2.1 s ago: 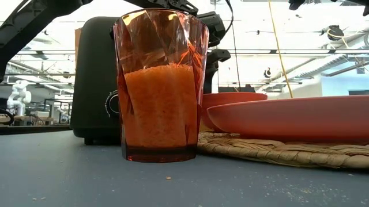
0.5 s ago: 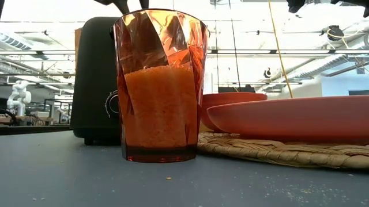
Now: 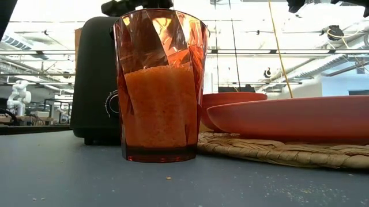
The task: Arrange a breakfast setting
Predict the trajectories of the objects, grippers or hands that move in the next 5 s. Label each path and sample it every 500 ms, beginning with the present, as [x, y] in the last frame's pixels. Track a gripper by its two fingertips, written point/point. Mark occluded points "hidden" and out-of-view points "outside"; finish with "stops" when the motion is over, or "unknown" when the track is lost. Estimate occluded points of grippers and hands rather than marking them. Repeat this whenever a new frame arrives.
brown bagel: hidden hidden hidden hidden [152, 2] hidden [250, 1] [284, 25] [289, 50] [294, 65] hidden
robot's left gripper: [145, 45]/[162, 40] [147, 49]/[160, 46] [150, 49]/[157, 47] [149, 40]/[156, 38] [153, 7]/[159, 2] outside outside [270, 3]/outside [279, 38]/[282, 39] [277, 43]/[280, 44] [270, 48]/[276, 49]

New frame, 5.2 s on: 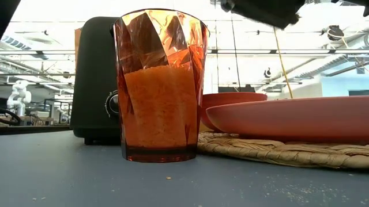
robot's left gripper: [283, 32]/[293, 29] outside [206, 3]/outside [200, 24]/[206, 20] [208, 67]/[215, 65] [213, 82]/[220, 81] [210, 86]/[220, 85] [212, 87]/[223, 86] [197, 96]/[209, 97] [196, 106]/[209, 108] [193, 115]/[204, 118]
robot's right gripper: outside outside outside/[240, 7] [233, 28]/[239, 33] [234, 43]/[240, 46] [238, 49]/[243, 51] [244, 40]/[249, 44] [248, 43]/[252, 46] stops

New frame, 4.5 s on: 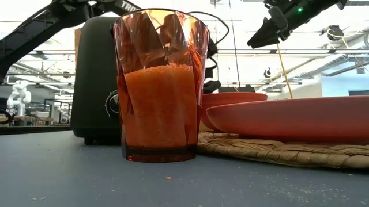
reddish-brown sausage piece: hidden hidden hidden hidden hidden hidden [212, 82] [220, 59] [223, 60] [234, 39] [241, 27]
robot's left gripper: [196, 106]/[209, 108] [193, 115]/[204, 118] [193, 116]/[204, 119] [194, 116]/[202, 119] [196, 116]/[204, 118] [202, 105]/[210, 106] [206, 79]/[215, 77] [213, 58]/[221, 54] [216, 60]/[223, 55] [228, 46]/[230, 33] [235, 35]/[236, 19]
robot's right gripper: [248, 43]/[252, 46] [248, 43]/[252, 46] [248, 43]/[252, 46] [248, 43]/[252, 46] [248, 43]/[252, 46] [248, 43]/[252, 46] [248, 43]/[252, 46] [248, 43]/[252, 45] [254, 47]/[257, 48] [273, 22]/[256, 31] outside/[250, 6]

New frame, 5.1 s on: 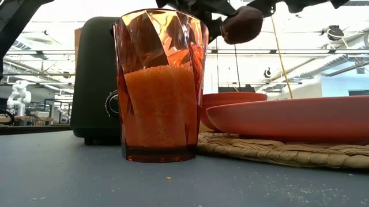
reddish-brown sausage piece: [242, 25] [243, 21] [244, 17] [247, 13] [247, 13] [247, 14] [269, 31] [290, 47] [301, 74] [293, 94] [297, 105]
robot's left gripper: [235, 34]/[236, 18] [236, 31]/[236, 14] [237, 27]/[236, 9] [240, 24]/[240, 5] [240, 24]/[240, 5] [239, 28]/[241, 5] [216, 53]/[221, 29] [206, 67]/[210, 53] [199, 51]/[203, 40] stops
robot's right gripper: outside/[250, 5] [275, 2]/[241, 6] [264, 9]/[236, 8] [262, 9]/[238, 7] [258, 9]/[241, 8] [259, 9]/[242, 10] [268, 20]/[250, 24] [296, 38]/[280, 46] [304, 64]/[292, 73] [295, 87]/[283, 93] [299, 105]/[288, 108]

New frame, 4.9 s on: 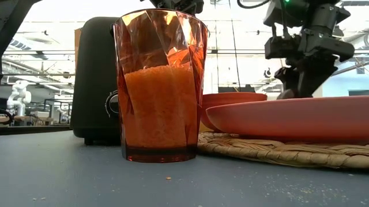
reddish-brown sausage piece: [294, 105] [310, 105] [327, 103] [330, 102] stops
robot's right gripper: [296, 101]/[285, 104] [315, 103]/[300, 107] [340, 103]/[318, 107] [342, 102]/[317, 108] [348, 102]/[314, 108] [350, 101]/[312, 109] [350, 101]/[311, 108] [350, 81]/[312, 94] [350, 49]/[311, 71] outside/[326, 47] outside

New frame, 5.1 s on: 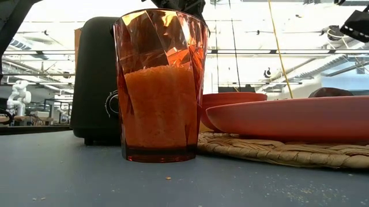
black slotted spatula: hidden hidden [367, 69] [364, 74] [362, 73] [360, 72] [363, 72] [362, 66] [362, 54] [354, 30] [321, 8]
robot's left gripper: [202, 49]/[209, 35] [202, 49]/[209, 35] [202, 49]/[210, 35] [208, 44]/[216, 29] [208, 44]/[217, 29] [208, 44]/[216, 29] [208, 44]/[216, 29] [208, 44]/[216, 29] [208, 44]/[216, 29] [208, 44]/[216, 29] [213, 39]/[221, 24]

